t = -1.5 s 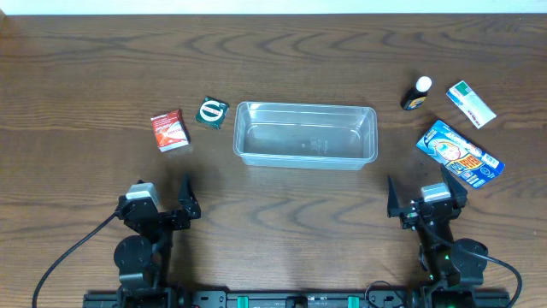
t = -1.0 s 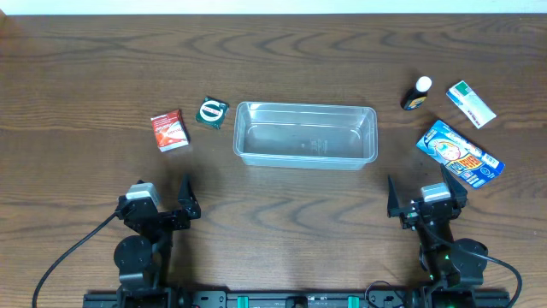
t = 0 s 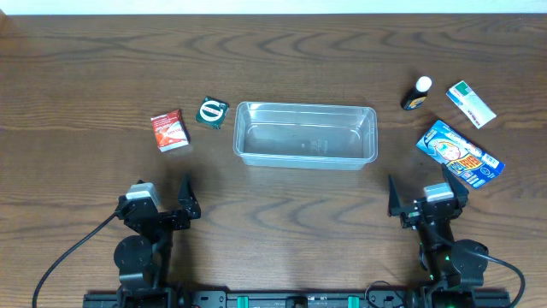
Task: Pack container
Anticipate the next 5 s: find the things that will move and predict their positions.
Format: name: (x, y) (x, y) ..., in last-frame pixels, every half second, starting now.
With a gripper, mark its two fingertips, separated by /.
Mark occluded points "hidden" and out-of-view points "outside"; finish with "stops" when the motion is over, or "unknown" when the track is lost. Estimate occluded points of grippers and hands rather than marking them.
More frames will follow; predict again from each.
blue Kool Fever box: (460, 154) (460, 154) (460, 154) (460, 154) (460, 154) (460, 154) (453, 156) (449, 165) (424, 154) (363, 119) (333, 118)
robot's right gripper: (392, 176)/(440, 166) (410, 157)/(458, 158) (403, 102)/(443, 106) (432, 127)/(465, 157) (471, 127)/(486, 169) (472, 128)/(483, 167) (466, 141)/(474, 166) (467, 152)/(468, 153) (459, 140)/(459, 140) (378, 94)/(378, 94) (327, 118)/(327, 118)

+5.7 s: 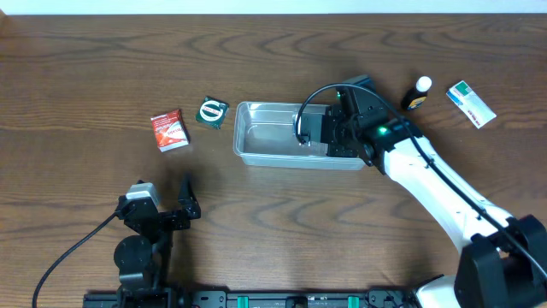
robot's right gripper: (323, 129)/(323, 129) (324, 130)/(324, 130) (327, 128)/(327, 128) (327, 130)/(328, 123) (328, 135)/(329, 126) (330, 136)/(339, 91) (317, 131)/(342, 89) (388, 65)/(438, 45) (427, 71)/(470, 70) (453, 81)/(495, 80) (456, 98)/(496, 93)

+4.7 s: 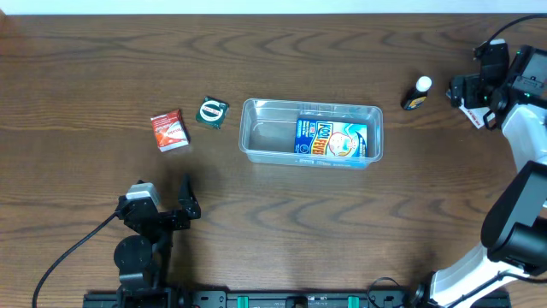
white and green box: (471, 104) (471, 104) (471, 104) (472, 103) (470, 100) (436, 60) (373, 82) (338, 129) (337, 143) stops
robot's right gripper: (453, 84)/(495, 79) (460, 102)/(499, 98) (453, 109)/(490, 105) (466, 111)/(482, 110) (467, 109)/(482, 111) (461, 51)/(480, 49) (351, 105)/(365, 94) (340, 125)/(354, 108) (336, 129)/(347, 115) (368, 75)/(399, 63) (410, 81)/(443, 84)

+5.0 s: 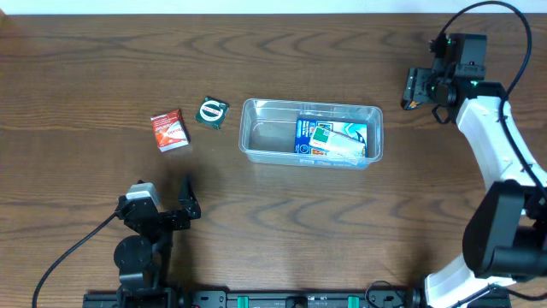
dark bottle with white cap: (416, 94) (416, 94) (415, 95) (414, 88) (390, 87) (331, 109) (294, 126) (291, 130) stops
robot's right gripper: (410, 81)/(443, 84) (410, 83)/(436, 86) (418, 81)/(427, 82) (417, 83)/(425, 83) (394, 55)/(403, 52) (303, 97)/(309, 90) (286, 123)/(290, 116) (283, 122)/(288, 116) (283, 121)/(287, 114) (283, 122)/(287, 116) (283, 125)/(287, 119)

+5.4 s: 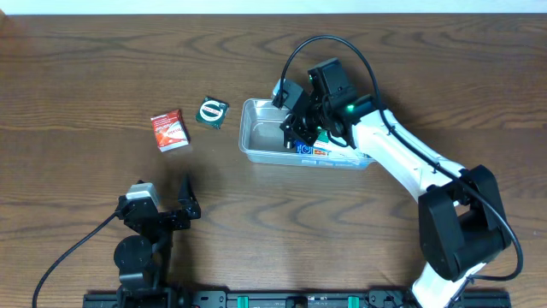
robot's left gripper: (144, 173)/(189, 171) (144, 173)/(189, 171) (144, 173)/(189, 171) (144, 173)/(189, 171) (144, 173)/(189, 171) (144, 173)/(189, 171) (155, 175)/(199, 177) (152, 132)/(196, 126) (162, 122)/(200, 112) (152, 117)/(189, 107) (156, 122)/(187, 115)
robot's right gripper: (284, 126)/(288, 119) (283, 129)/(288, 122) (282, 132)/(290, 119) (273, 125)/(290, 100) (351, 54)/(400, 35) (474, 71)/(518, 93) (474, 82)/(516, 106) stops

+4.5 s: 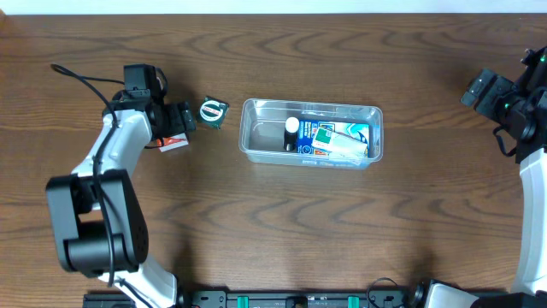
red and white box: (170, 130) (171, 131) (172, 131) (197, 120) (242, 114) (262, 117) (264, 120) (265, 124) (266, 128) (266, 133) (267, 139)
robot's left gripper: (152, 117)/(189, 107) (156, 122)/(187, 115) (163, 122)/(181, 117) (178, 95)/(199, 93) (243, 104)/(264, 105) (259, 108)/(279, 108) (259, 111)/(279, 111) (262, 113)/(282, 113) (262, 120)/(282, 120) (260, 120)/(284, 119) (258, 115)/(282, 114)

